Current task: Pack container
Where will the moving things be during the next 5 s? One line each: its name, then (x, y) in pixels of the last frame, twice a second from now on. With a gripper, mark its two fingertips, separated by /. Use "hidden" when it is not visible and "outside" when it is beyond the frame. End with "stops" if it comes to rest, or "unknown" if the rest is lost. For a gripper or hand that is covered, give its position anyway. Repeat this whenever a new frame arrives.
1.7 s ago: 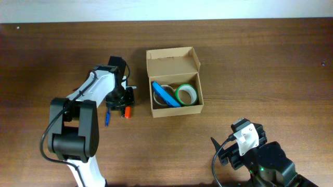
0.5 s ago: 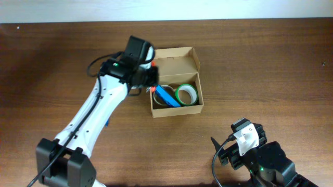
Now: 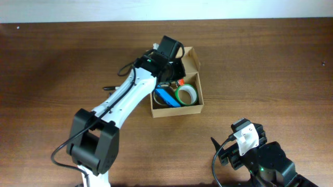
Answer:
orange and black stapler: (175, 73) (180, 76) (180, 76) (177, 73) hidden hidden hidden (181, 80) (182, 80) (182, 83) (182, 83)
robot's left gripper: (176, 75)/(181, 73) (182, 80)/(186, 76) (182, 80)/(184, 74) (175, 80)/(177, 74) (173, 82)/(174, 76) (174, 83)/(175, 78) (176, 87)/(177, 81) (179, 83)/(180, 77) (180, 85)/(183, 72) (180, 88)/(183, 69) (139, 91)/(154, 66)

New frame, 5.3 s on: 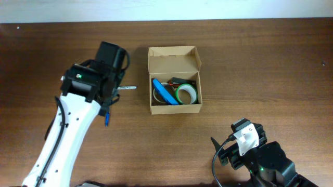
blue pen: (109, 110) (109, 110) (109, 110) (109, 110) (109, 110) (109, 108) (112, 97) (147, 77) (169, 79) (173, 84) (177, 88)
robot's left gripper: (99, 105)/(112, 78) (89, 115)/(108, 96) (96, 114)/(117, 109) (100, 116)/(115, 115) (107, 114)/(113, 114) (109, 114)/(110, 114) (112, 100)/(113, 100) (147, 80)/(148, 80) (173, 80)/(174, 80) (185, 87)/(185, 86) (177, 94)/(177, 94)

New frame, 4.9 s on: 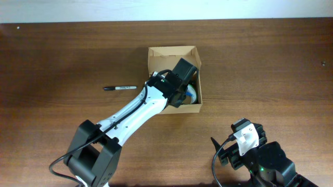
black-capped marker: (120, 88) (120, 88) (120, 88) (120, 88) (120, 88) (120, 88) (120, 88) (120, 88) (120, 92) (119, 89) (137, 85)
robot's left gripper: (180, 91)/(180, 90) (175, 99)/(178, 91) (177, 95)/(180, 86) (115, 97)/(123, 75) (101, 101)/(100, 75) (117, 94)/(113, 71) (118, 96)/(115, 79) (119, 99)/(117, 87) (119, 94)/(119, 93) (117, 90)/(117, 89) (117, 77)/(117, 76)

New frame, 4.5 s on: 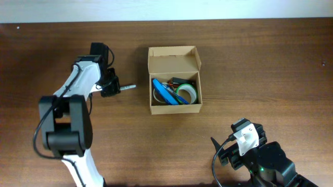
blue pen: (175, 94) (175, 94) (175, 94) (175, 94) (175, 94) (174, 97) (173, 104) (173, 107) (173, 107) hidden hidden
black-capped marker: (119, 89) (137, 85) (154, 82) (172, 83) (179, 90) (180, 91) (183, 92) stops
robot's left gripper: (117, 90)/(117, 89) (117, 77)/(117, 76) (152, 75)/(152, 74) (171, 84)/(171, 83) (177, 89)/(177, 88) (175, 92)/(178, 88) (171, 98)/(184, 78) (167, 94)/(181, 73) (167, 94)/(183, 71) (168, 120)/(181, 108) (171, 121)/(180, 114)

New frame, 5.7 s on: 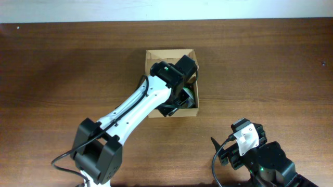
blue pen: hidden hidden (173, 105) (173, 105) (173, 105) hidden hidden (174, 101) (174, 94) (176, 91) (176, 91)
robot's left gripper: (171, 112)/(176, 108) (174, 110)/(177, 108) (170, 106)/(173, 104) (172, 104)/(173, 103) (178, 100)/(178, 100) (181, 110)/(181, 110) (178, 109)/(178, 109) (173, 107)/(173, 107) (171, 98)/(173, 97) (166, 90)/(169, 89) (159, 87)/(173, 77)

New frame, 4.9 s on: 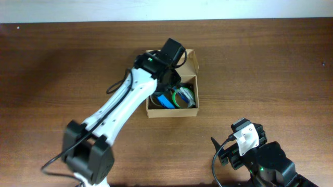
robot's left gripper: (161, 89)/(172, 81) (164, 90)/(179, 79) (175, 91)/(179, 88) (177, 89)/(177, 89) (173, 92)/(183, 83) (174, 93)/(180, 89) (178, 93)/(178, 93) (171, 94)/(186, 82) (139, 95)/(162, 76) (74, 102)/(95, 80) (59, 110)/(86, 92)

